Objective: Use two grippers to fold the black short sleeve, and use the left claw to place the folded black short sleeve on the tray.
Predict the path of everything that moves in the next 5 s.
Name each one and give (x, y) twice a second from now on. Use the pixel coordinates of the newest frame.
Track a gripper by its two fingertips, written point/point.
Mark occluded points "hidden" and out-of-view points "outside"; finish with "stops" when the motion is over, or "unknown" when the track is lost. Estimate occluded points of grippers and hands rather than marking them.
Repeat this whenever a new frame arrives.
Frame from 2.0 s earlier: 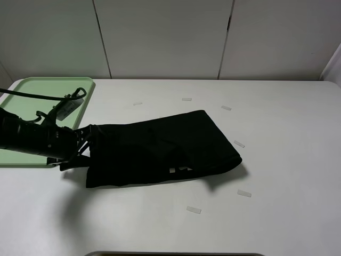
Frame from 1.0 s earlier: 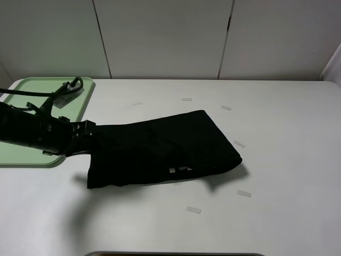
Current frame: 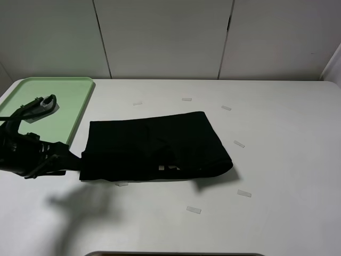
black short-sleeve shirt: (153, 148) (153, 148) (153, 148) (153, 148) (153, 148) (153, 148) (154, 148) (154, 149) (149, 155) (126, 161) (129, 158)
left gripper: (83, 163)/(82, 167) (81, 140)/(81, 144) (82, 130)/(76, 136) (86, 139)/(65, 150) (91, 145)/(57, 159) (103, 139)/(70, 155) (118, 144)/(89, 162) (130, 144)/(108, 159) (122, 152)/(118, 158) (86, 151)/(84, 156) (93, 143)/(91, 149)

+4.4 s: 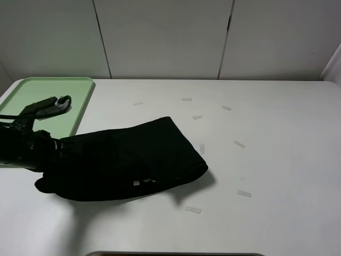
black short-sleeve shirt: (125, 162) (129, 158) (133, 155) (138, 152) (151, 151) (152, 148) (169, 148) (176, 148) (184, 141) (184, 138) (184, 138)
left gripper: (85, 152)/(83, 157) (92, 144)/(90, 150) (100, 137)/(98, 142) (111, 131)/(110, 136) (137, 134)/(136, 139) (139, 128)/(138, 133) (166, 131)/(165, 135) (190, 139)/(189, 140) (200, 145)/(198, 142) (217, 122)/(212, 102) (205, 86)/(193, 73)

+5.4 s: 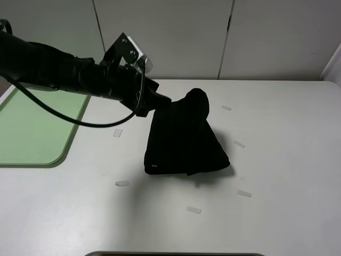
left gripper: (171, 100)/(159, 85) (171, 128)/(167, 121) (201, 122)/(199, 119) (221, 139)/(219, 136) (224, 129)/(222, 127) (216, 111)/(214, 109) (194, 109)/(192, 107) (168, 112)/(166, 109) (168, 121)/(167, 118) (181, 129)/(180, 127) (213, 127)/(212, 125)

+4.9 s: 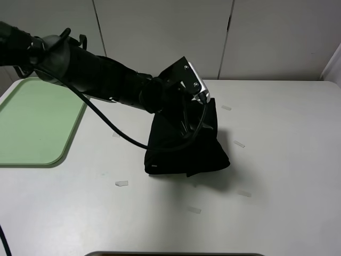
black short-sleeve shirt: (185, 138) (185, 138) (185, 138) (185, 138) (185, 138) (185, 138) (187, 138) (160, 132) (119, 123) (78, 114) (36, 111)
left gripper: (213, 130)/(212, 127) (213, 113)/(211, 110) (175, 106)/(174, 108) (151, 109)/(144, 117) (151, 123)/(132, 137) (169, 124)/(152, 138) (178, 126)/(168, 136) (154, 120)/(148, 127) (117, 111)/(113, 116) (80, 101)/(77, 105) (41, 102)/(39, 106)

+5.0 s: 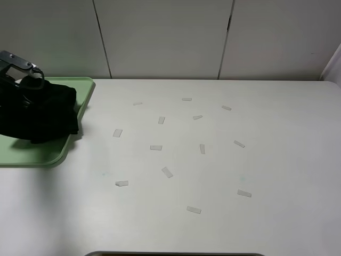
left gripper: (41, 102)/(39, 106) (38, 100)/(36, 104) (33, 76)/(31, 81) (28, 53)/(26, 58) (13, 20)/(12, 26) outside outside outside outside outside outside

